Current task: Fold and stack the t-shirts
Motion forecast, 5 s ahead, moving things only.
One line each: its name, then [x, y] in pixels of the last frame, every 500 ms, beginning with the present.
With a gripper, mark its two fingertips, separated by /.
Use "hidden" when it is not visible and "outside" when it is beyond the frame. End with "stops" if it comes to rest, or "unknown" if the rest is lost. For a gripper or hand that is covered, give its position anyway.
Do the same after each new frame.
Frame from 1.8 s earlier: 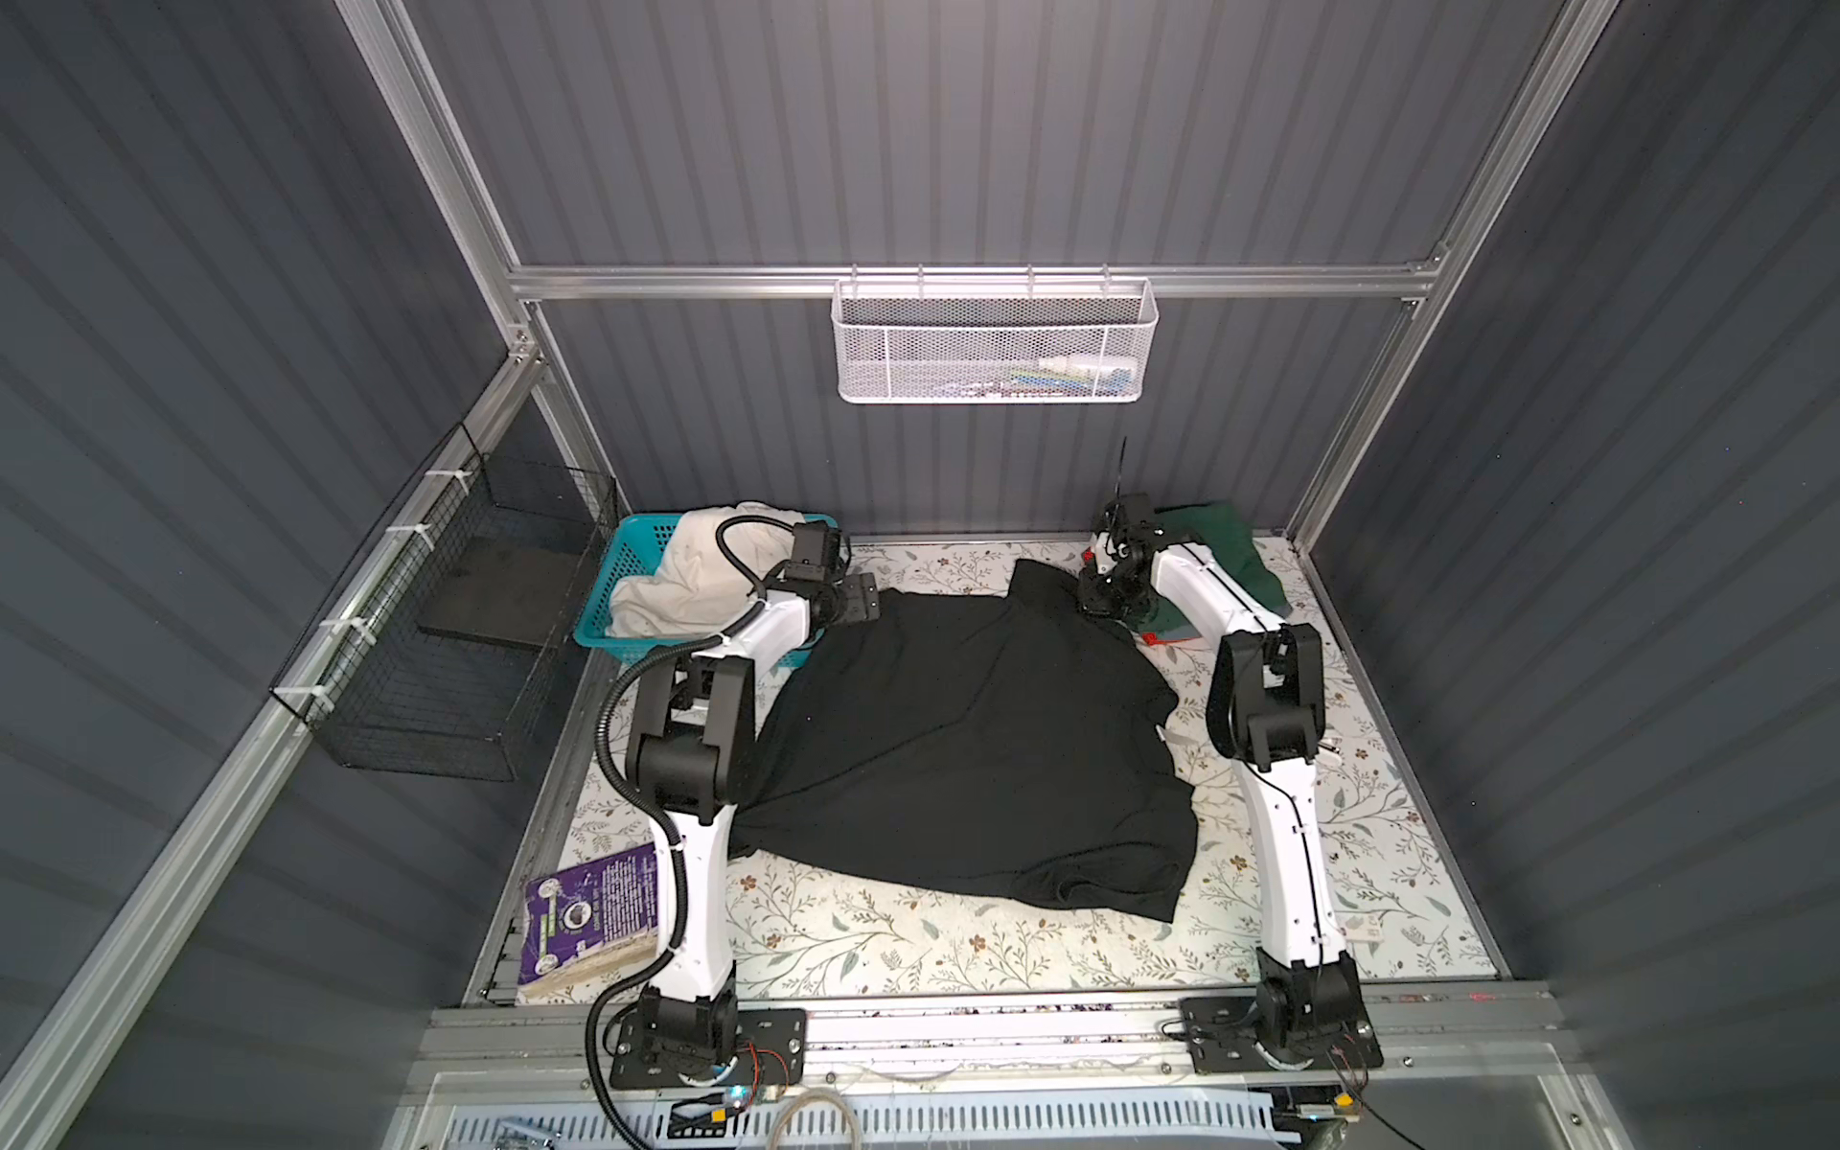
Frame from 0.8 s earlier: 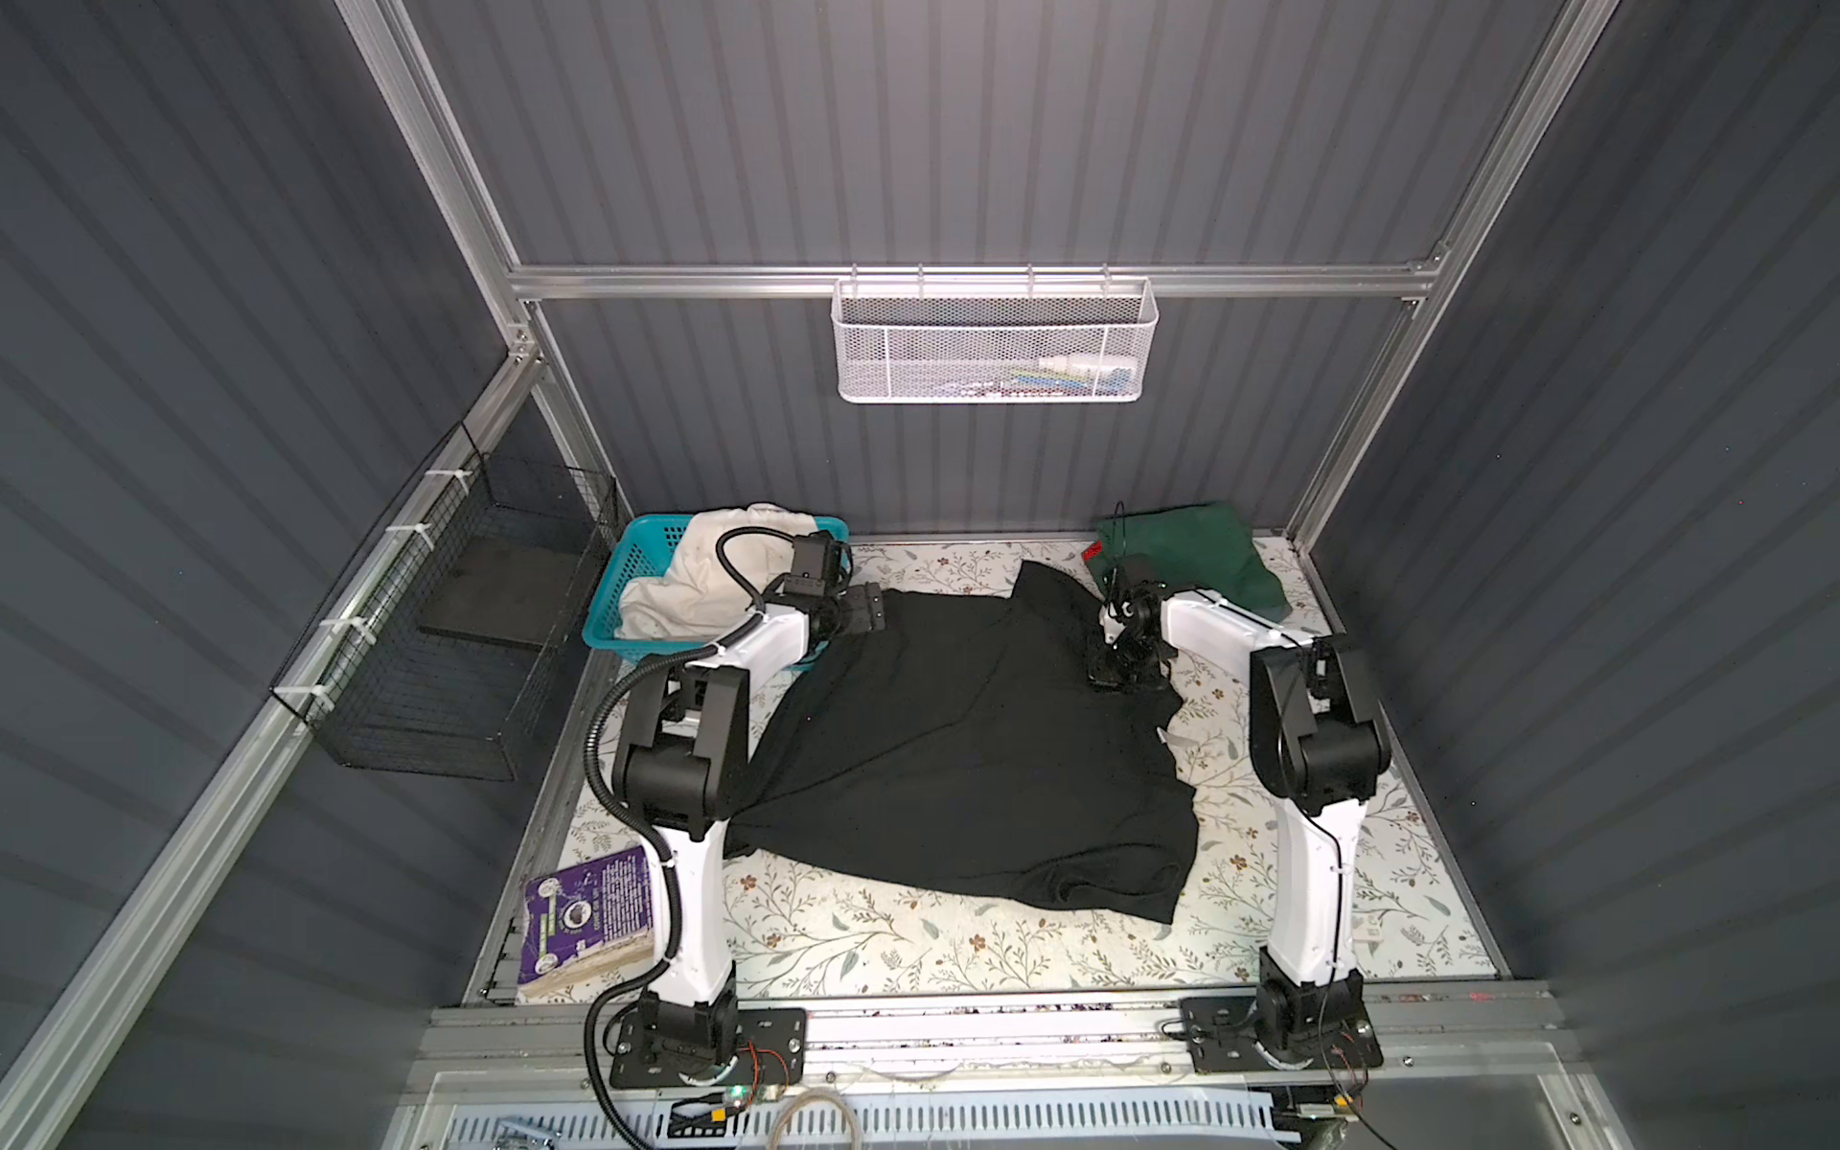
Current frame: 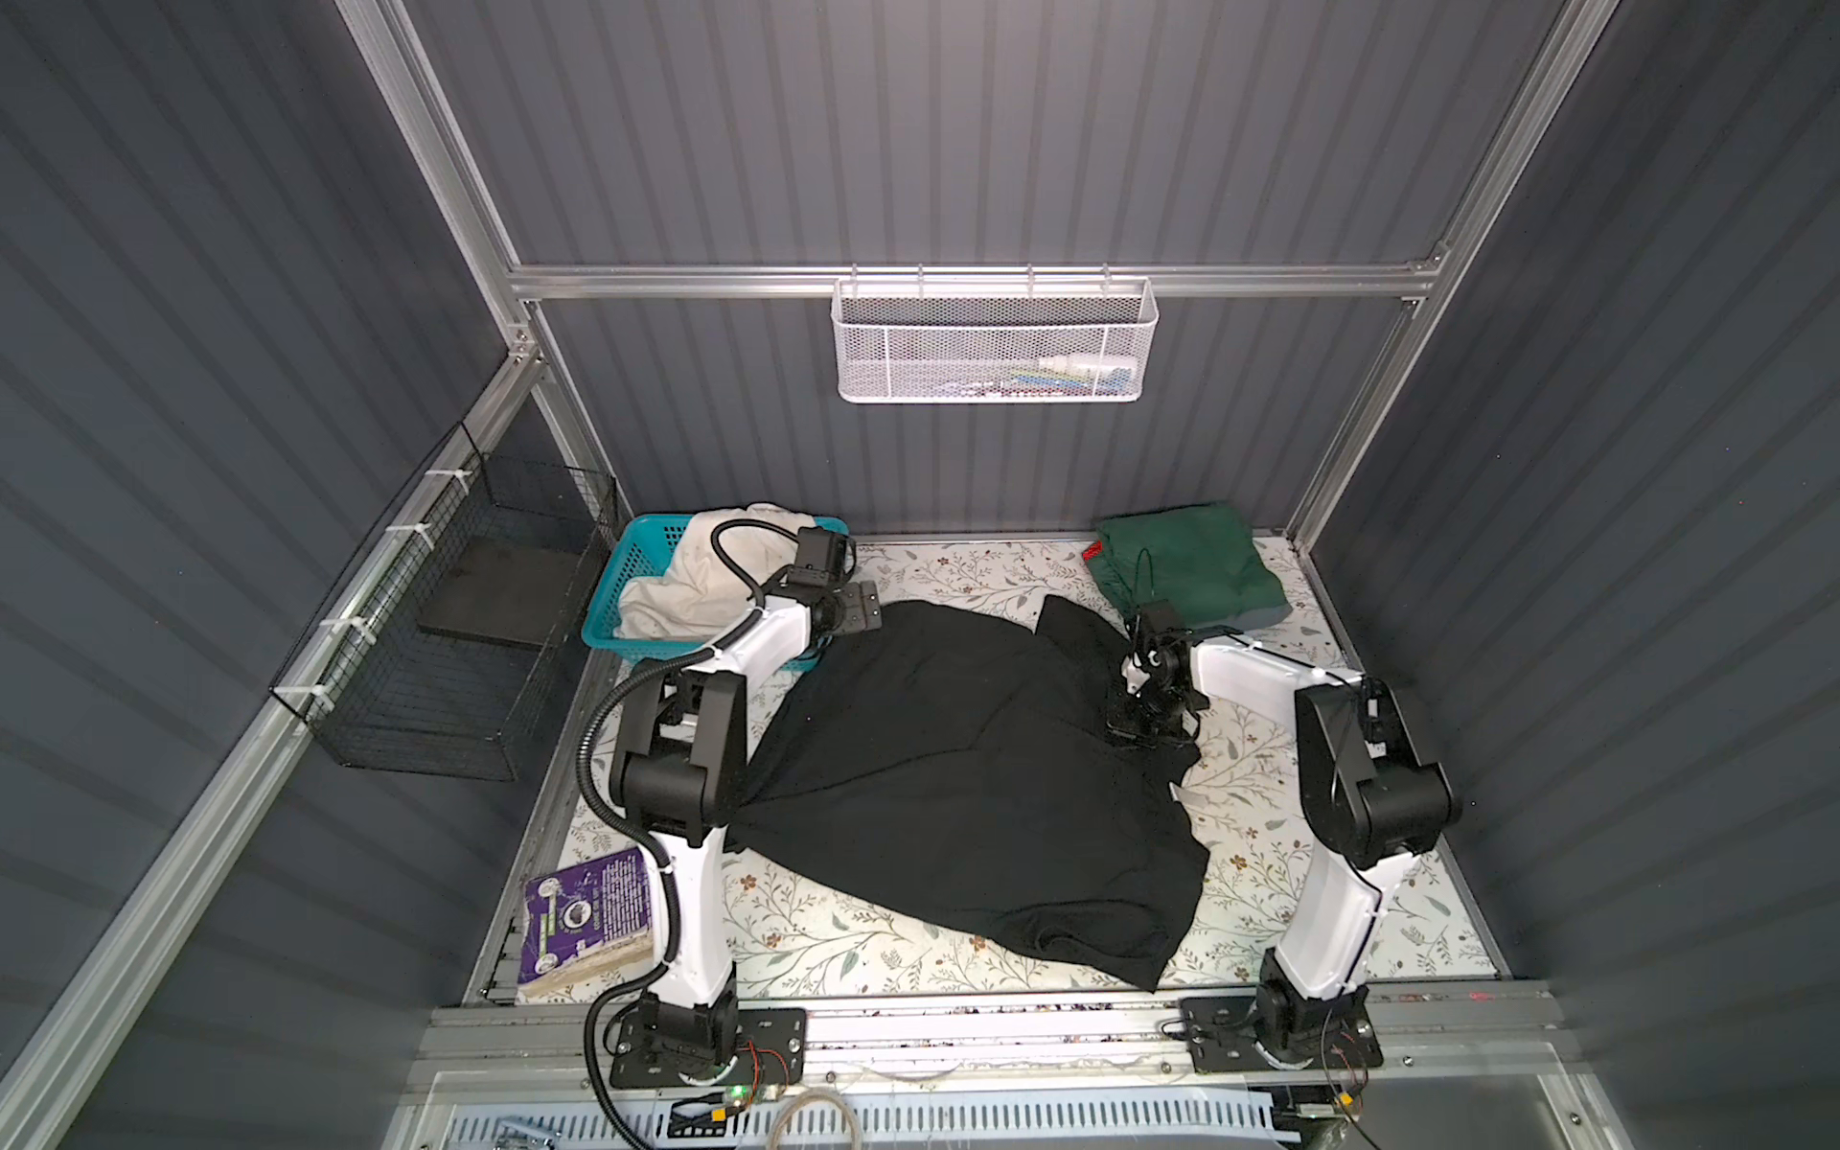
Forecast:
robot's left gripper: [807, 616]/[867, 606] [858, 540]/[920, 534] [885, 600]/[940, 598] [873, 585]/[928, 584] [867, 595]/[922, 594] [855, 601]/[910, 601] [844, 599]/[899, 598] [833, 595]/[889, 594] [831, 599]/[880, 597] [854, 598]/[863, 598] [846, 579]/[846, 579]
robot's right gripper: [1112, 747]/[1113, 747] [1123, 719]/[1159, 730] [1101, 653]/[1138, 660] [1113, 644]/[1149, 645] [1089, 657]/[1116, 654] [1099, 654]/[1101, 654] [1122, 593]/[1124, 593] stops

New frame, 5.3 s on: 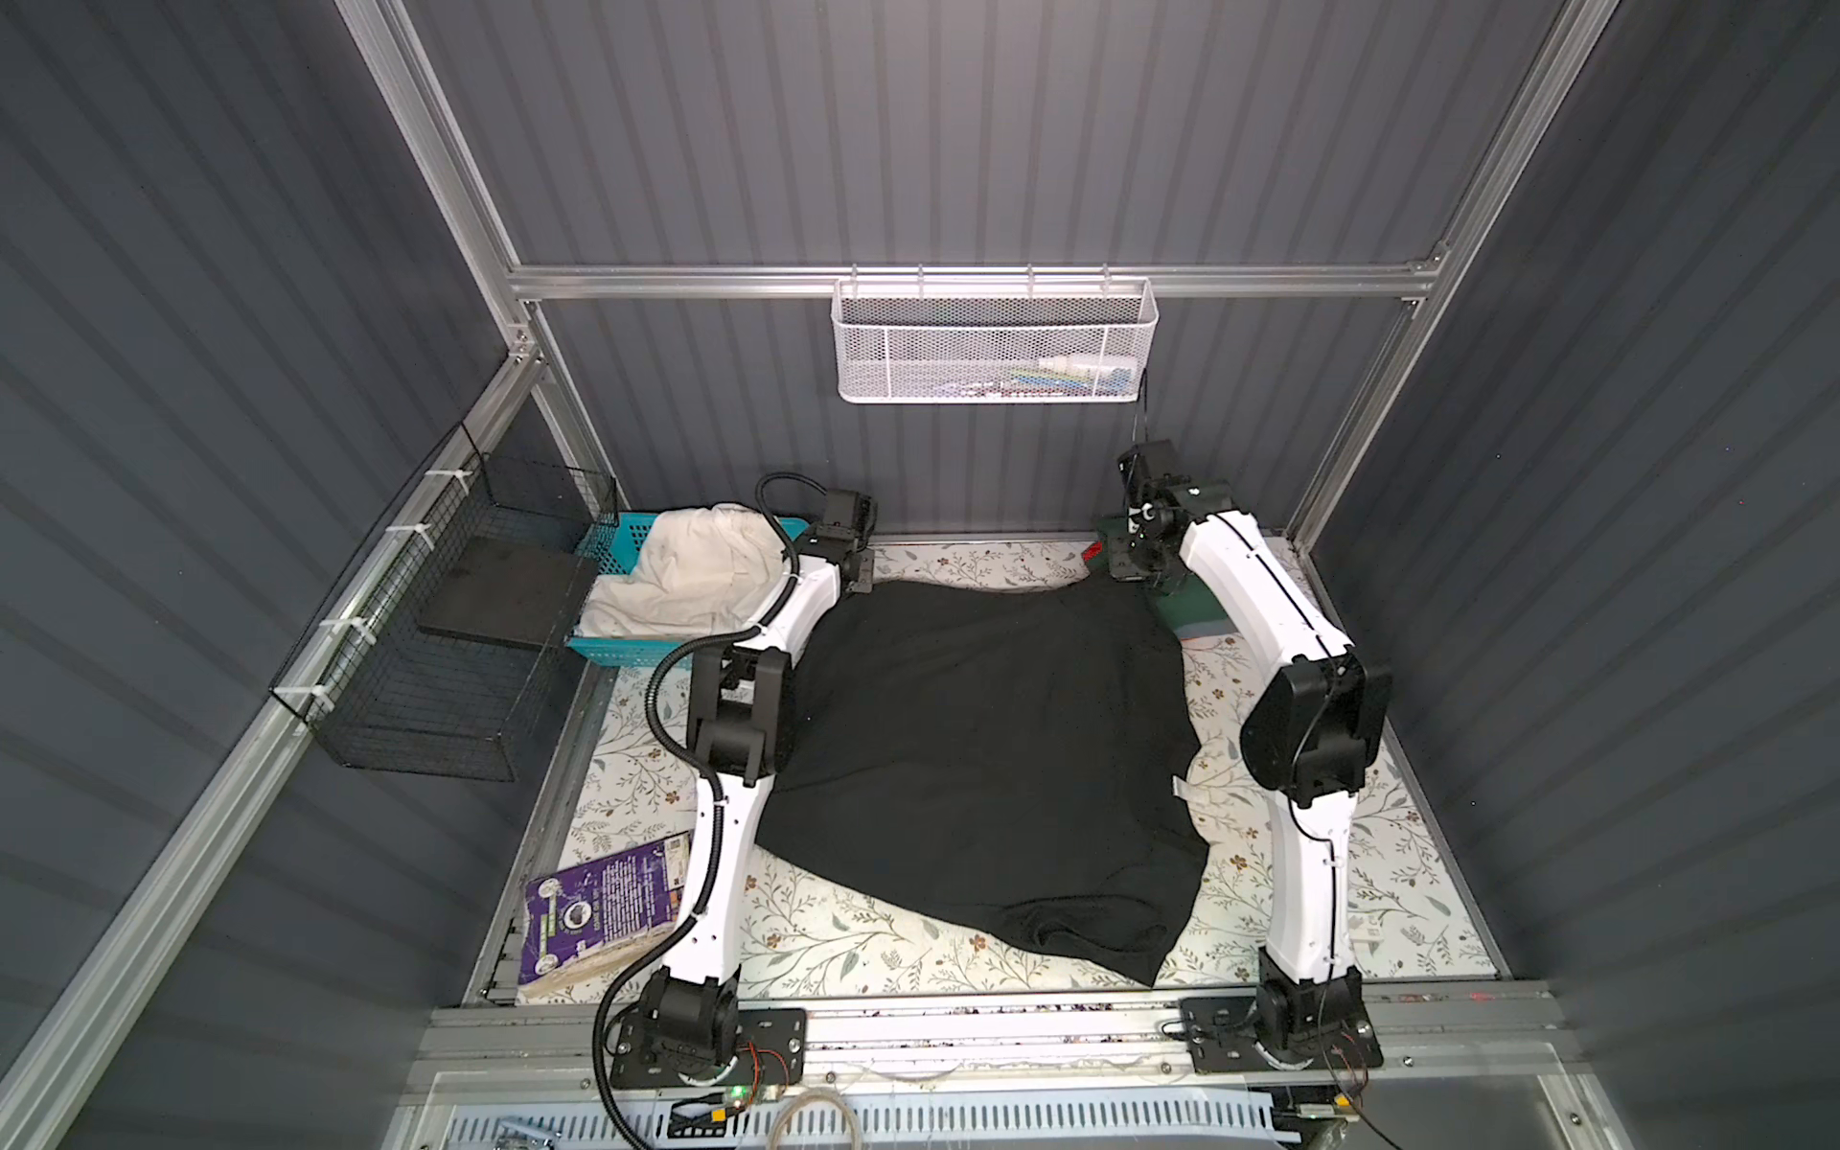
robot's left gripper: [835, 569]/[835, 569] [821, 560]/[821, 560] [820, 571]/[820, 571] [814, 604]/[815, 604] [806, 618]/[806, 618] [801, 635]/[802, 635] [784, 649]/[814, 642] [793, 641]/[848, 624] [838, 650]/[899, 637] [849, 655]/[910, 644] [847, 664]/[908, 652]
robot's right gripper: [1136, 569]/[1138, 568] [1147, 551]/[1149, 551] [1132, 596]/[1134, 596] [1138, 634]/[1140, 634] [1131, 673]/[1133, 673] [1145, 701]/[1147, 701] [1138, 741]/[1143, 742] [1080, 741]/[1110, 747] [1081, 735]/[1111, 739] [1076, 755]/[1086, 756] [1067, 756]/[1068, 756]

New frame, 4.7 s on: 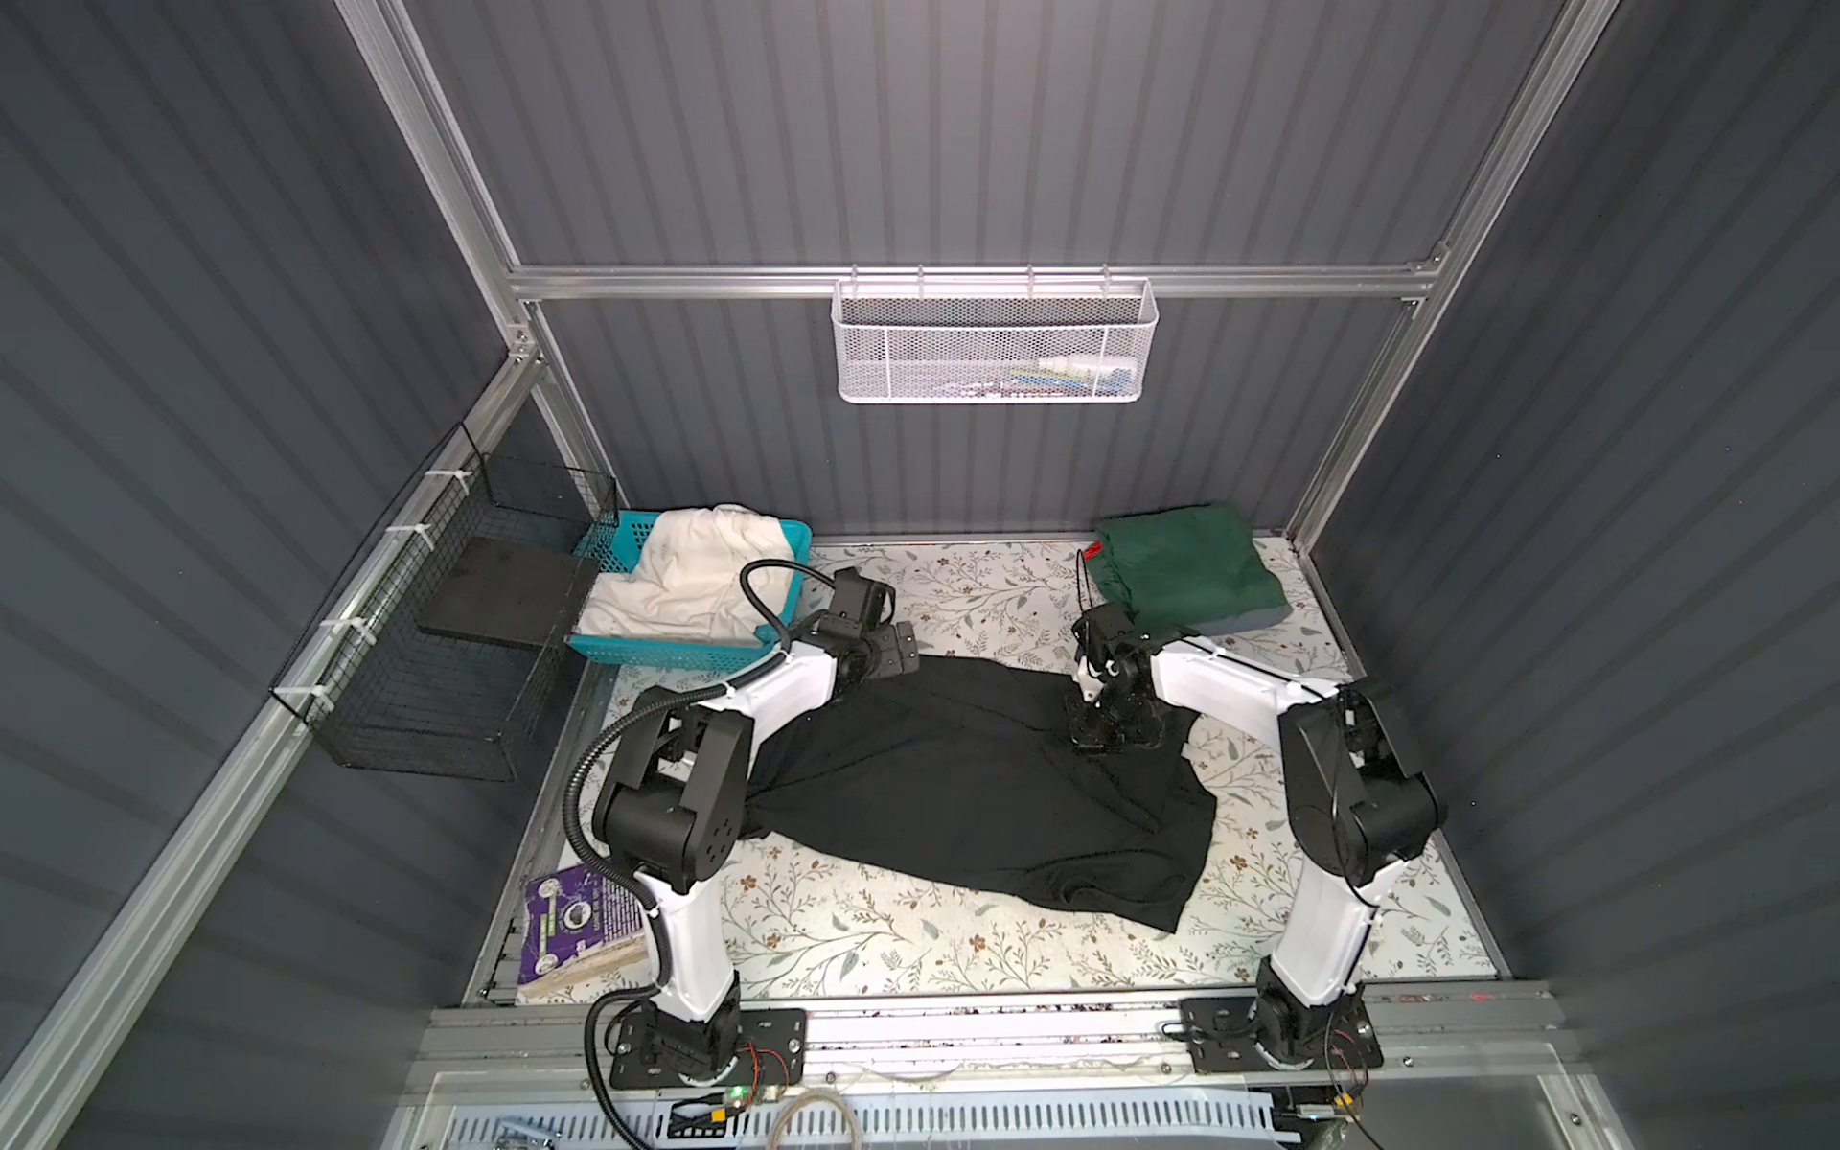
robot's left gripper: [849, 659]/[909, 647] [845, 668]/[906, 656] [839, 676]/[901, 663] [807, 692]/[873, 678] [728, 775]/[802, 757] [698, 838]/[766, 806] [729, 821]/[757, 806] [743, 797]/[744, 797] [765, 814]/[766, 814] [723, 803]/[726, 801] [694, 801]/[731, 785]
robot's right gripper: [1077, 752]/[1078, 752] [1059, 782]/[1060, 781] [1040, 783]/[1070, 779] [1112, 750]/[1154, 759] [1102, 848]/[1155, 849] [1135, 888]/[1193, 899] [1133, 888]/[1174, 900] [1187, 852]/[1188, 853] [1234, 838]/[1235, 839] [1212, 867]/[1213, 867] [1145, 882]/[1207, 898]

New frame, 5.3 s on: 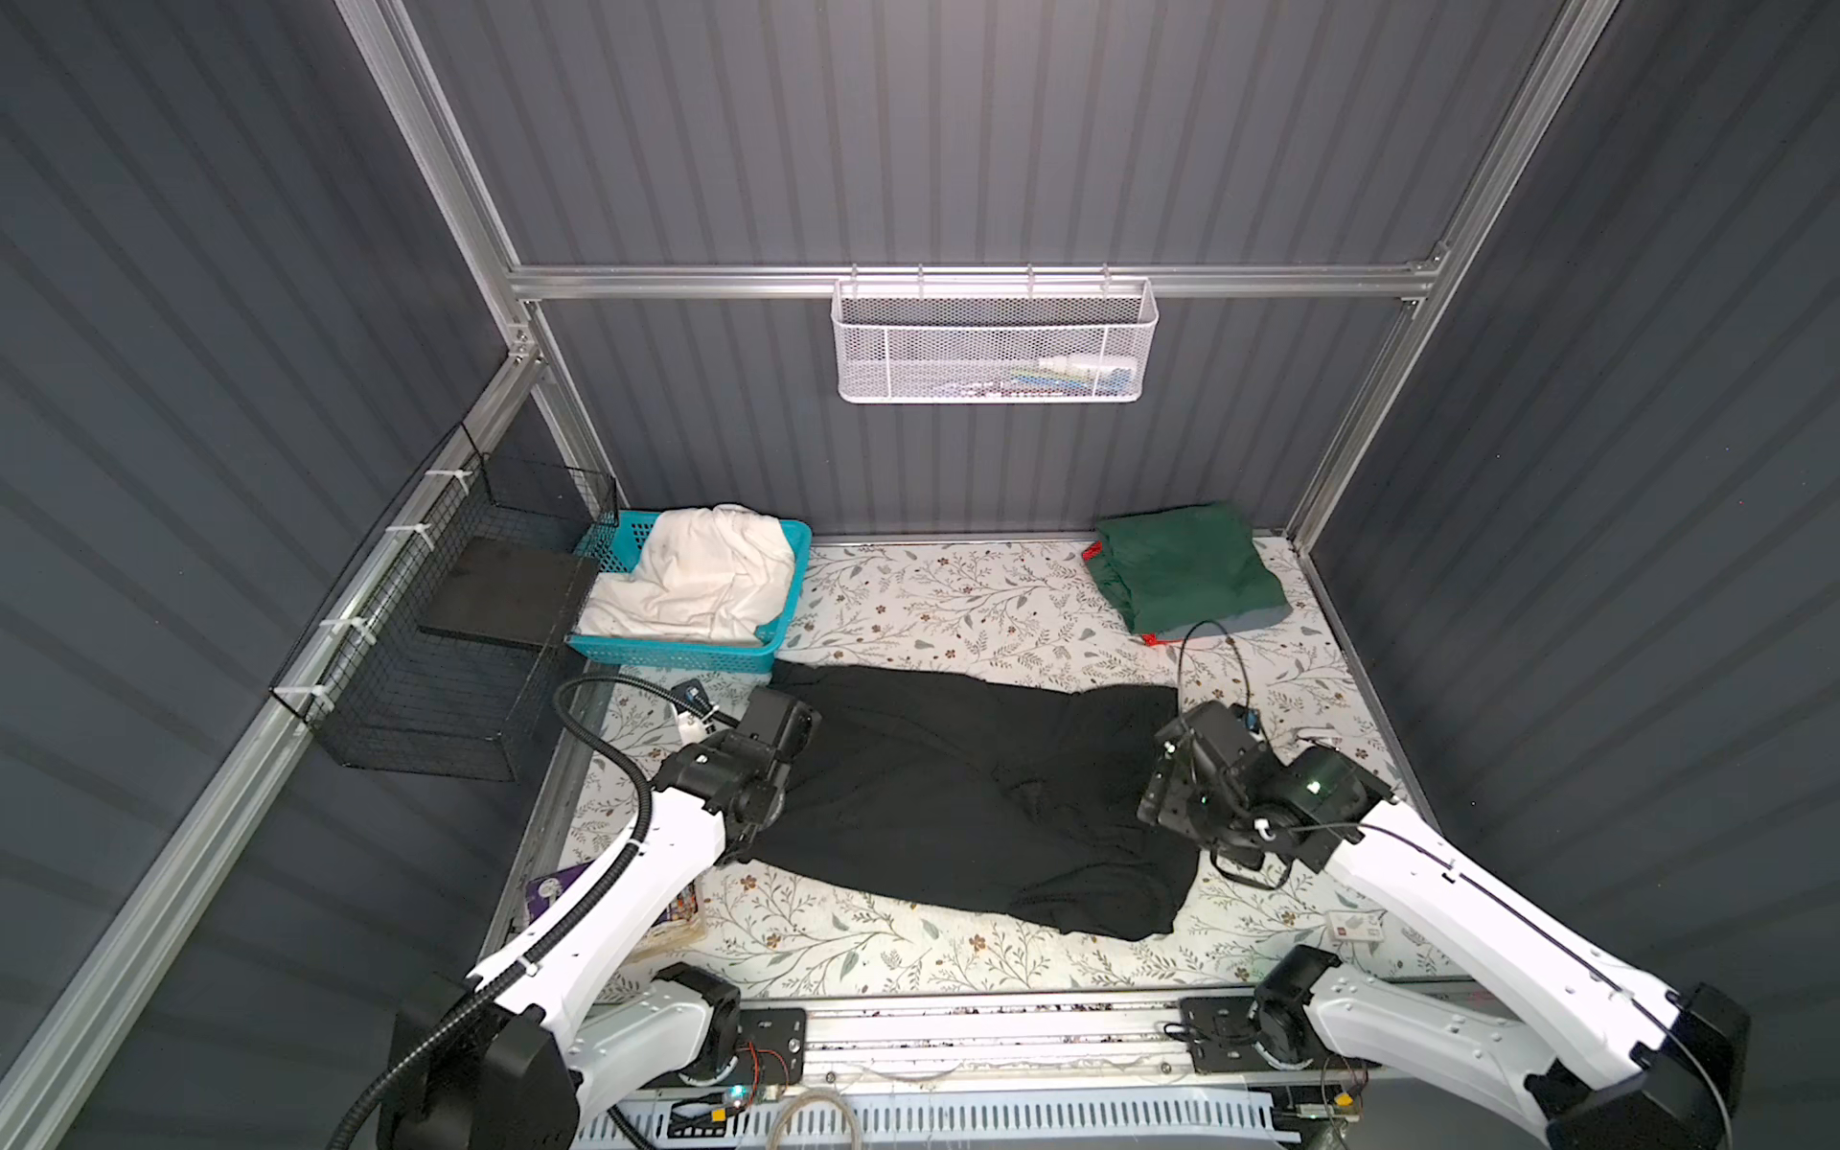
black t-shirt: [975, 793] [973, 793] [973, 791] [994, 761] stops
robot's left gripper: [666, 793]/[741, 760] [697, 745]/[773, 720] [701, 735]/[776, 711] [700, 736]/[775, 712] [770, 696]/[829, 679] [783, 675]/[819, 662] [791, 697]/[818, 688] [806, 701]/[807, 701] [800, 711]/[801, 711] [792, 747]/[812, 742] [754, 762]/[812, 744]
robot's right gripper: [1148, 799]/[1214, 829] [1161, 720]/[1199, 738] [1160, 705]/[1167, 708] [1168, 637]/[1180, 640] [1166, 615]/[1234, 640] [1173, 643]/[1241, 670] [1168, 646]/[1235, 673] [1153, 648]/[1217, 675] [1131, 664]/[1197, 686] [1118, 697]/[1184, 716] [1132, 738]/[1199, 761]

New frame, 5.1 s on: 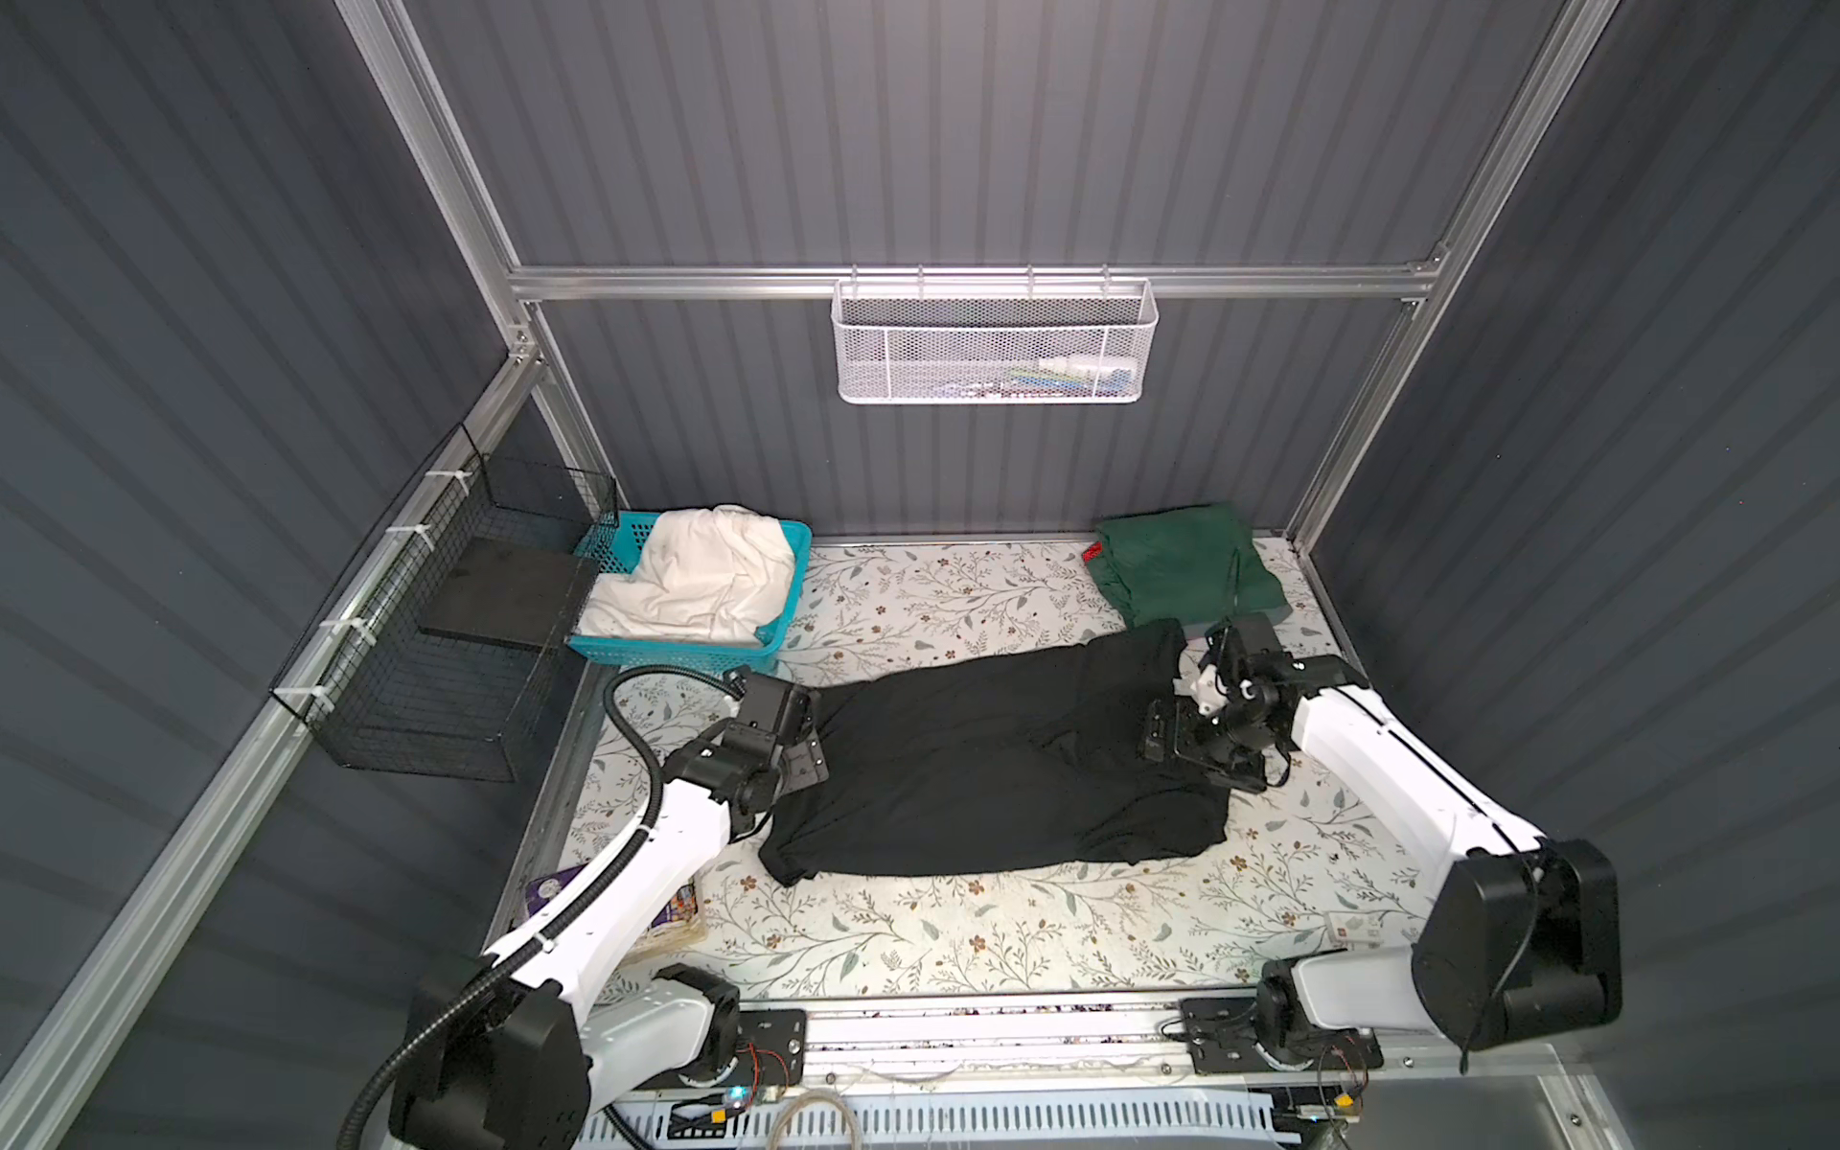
robot's left gripper: [747, 770]/[806, 751] [746, 836]/[797, 814] [756, 856]/[800, 833] [765, 859]/[807, 835] [783, 856]/[800, 847] [793, 837]/[795, 837] stops
robot's right gripper: [1138, 753]/[1206, 778] [1155, 819]/[1213, 847] [1167, 832]/[1201, 850] [1167, 829]/[1195, 844] [1180, 833]/[1182, 834] [1194, 832]/[1196, 833] [1187, 843]/[1201, 850] [1195, 835]/[1221, 848] [1205, 824]/[1230, 836] [1208, 825]/[1221, 830] [1215, 806]/[1225, 810]

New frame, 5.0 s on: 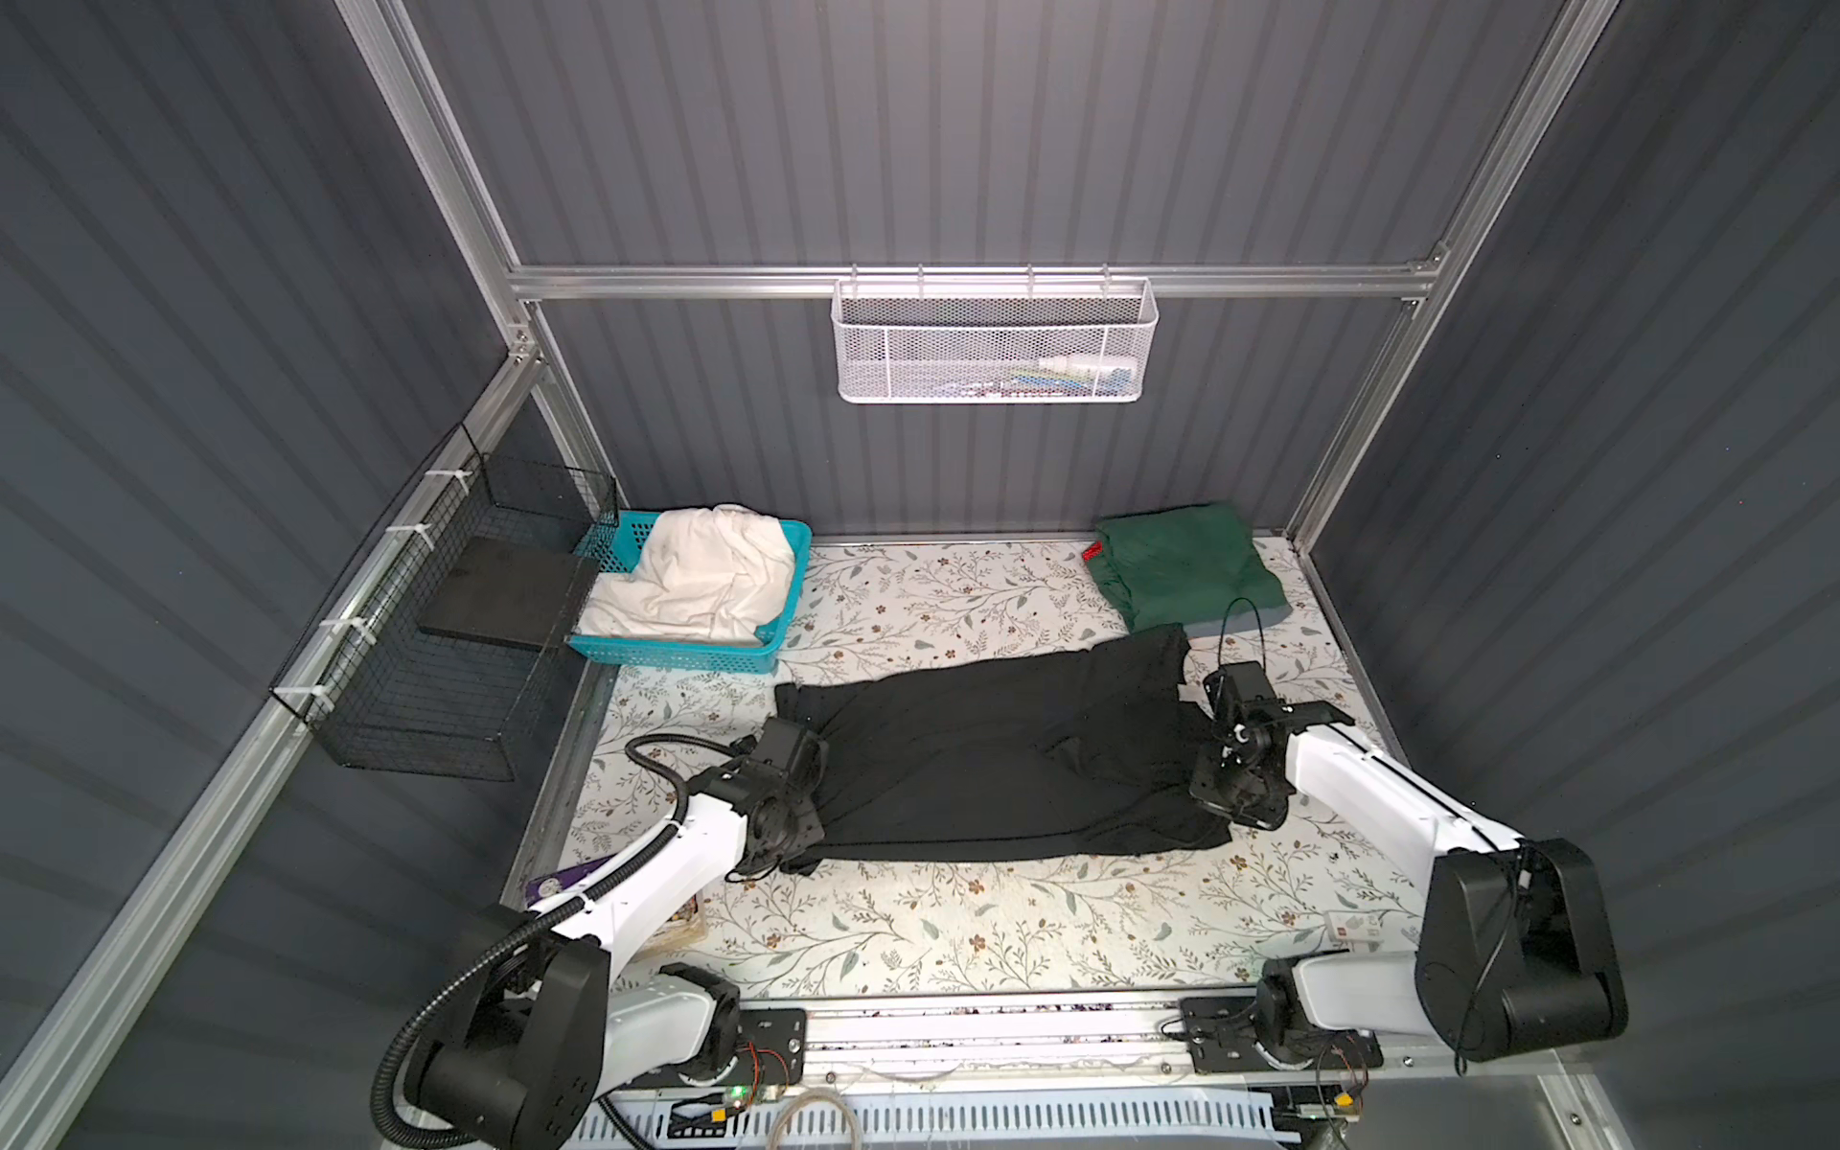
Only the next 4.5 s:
robot's left gripper: [786, 839]/[787, 838] [786, 840]/[787, 840] [778, 813]/[779, 812] [768, 798]/[769, 798] [764, 808]/[773, 805] [764, 809]/[764, 809] [750, 765]/[750, 765] [760, 792]/[760, 792] [769, 808]/[769, 808] [780, 777]/[780, 777]
robot's right gripper: [1215, 806]/[1225, 810] [1216, 811]/[1218, 812] [1241, 790]/[1242, 791] [1251, 808]/[1252, 809] [1253, 806]/[1255, 806] [1272, 797]/[1273, 798] [1279, 789]/[1280, 790] [1262, 785]/[1264, 785] [1229, 764]/[1230, 765] [1199, 719]/[1200, 719]

